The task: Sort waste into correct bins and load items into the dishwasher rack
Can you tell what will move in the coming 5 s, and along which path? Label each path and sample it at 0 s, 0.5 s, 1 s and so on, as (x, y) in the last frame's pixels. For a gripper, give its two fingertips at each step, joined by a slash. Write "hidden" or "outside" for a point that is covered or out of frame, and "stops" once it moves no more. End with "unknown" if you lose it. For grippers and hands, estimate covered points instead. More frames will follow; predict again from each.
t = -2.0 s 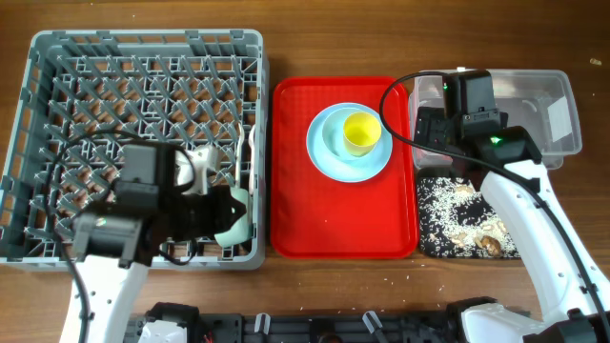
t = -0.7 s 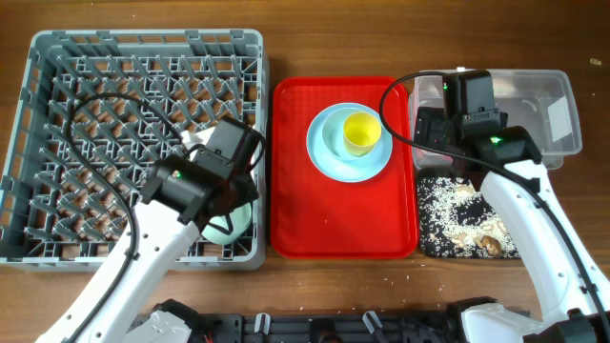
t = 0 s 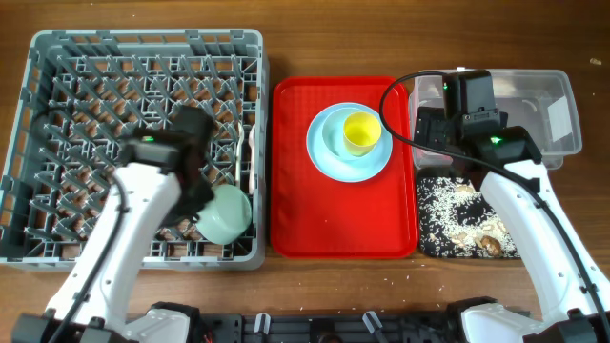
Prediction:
yellow cup: (361, 133) (361, 133) hidden hidden (337, 116) (289, 94) (242, 102) (222, 105) (225, 103) hidden (204, 106)
robot's left gripper: (176, 216)/(183, 213) (182, 218)/(203, 194) (211, 119)/(226, 115) (373, 128)/(381, 131) (367, 132)/(367, 132) (241, 83)/(241, 83) (206, 101)/(205, 96) (180, 104)/(187, 75) (217, 114)/(256, 101) (207, 105)/(208, 105) (207, 65)/(257, 56)

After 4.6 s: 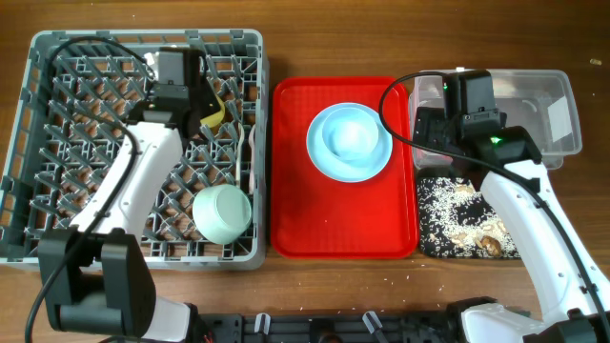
light blue bowl: (350, 134) (350, 134) (350, 134) (313, 131) (255, 131) (238, 147) (234, 136) (232, 139) (228, 141) (223, 143) (220, 145)
robot's left gripper: (193, 98)/(194, 98) (255, 87)/(303, 86) (362, 137)/(386, 143) (358, 109)/(358, 109) (265, 115)/(265, 114) (236, 127)/(236, 127) (173, 136)/(179, 107) (270, 123)/(271, 123) (194, 119)/(198, 117) (359, 143)/(375, 143) (375, 156)/(390, 159)

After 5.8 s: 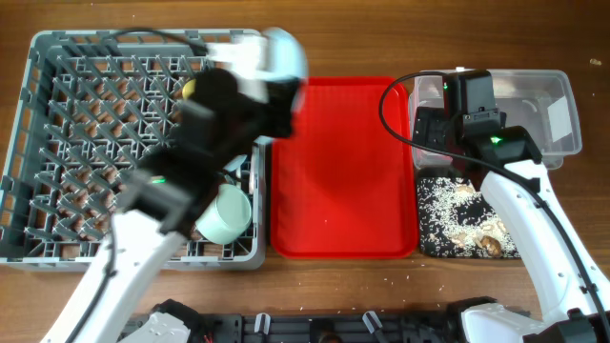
light blue plate: (277, 82) (247, 90) (250, 83) (254, 79) stops
robot's left gripper: (295, 79)/(295, 79) (241, 71)/(241, 71) (197, 47)/(207, 28) (187, 39)/(199, 25) (187, 39)/(200, 25) (187, 39)/(199, 25) (187, 39)/(199, 25) (187, 39)/(199, 25) (188, 63)/(201, 41) (154, 199)/(193, 184) (161, 176)/(194, 169)
robot's right gripper: (427, 121)/(479, 124) (427, 121)/(479, 124) (427, 121)/(479, 125) (427, 121)/(479, 124) (479, 114)/(544, 125) (580, 220)/outside (431, 171)/(479, 169) (425, 176)/(472, 173) stops

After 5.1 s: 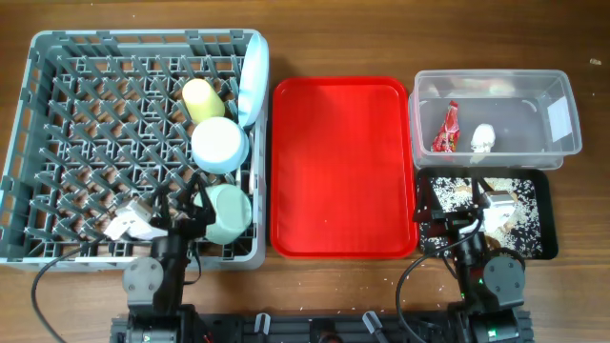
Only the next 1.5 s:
robot's left gripper: (161, 185)/(194, 173) (155, 180)/(207, 180) stops

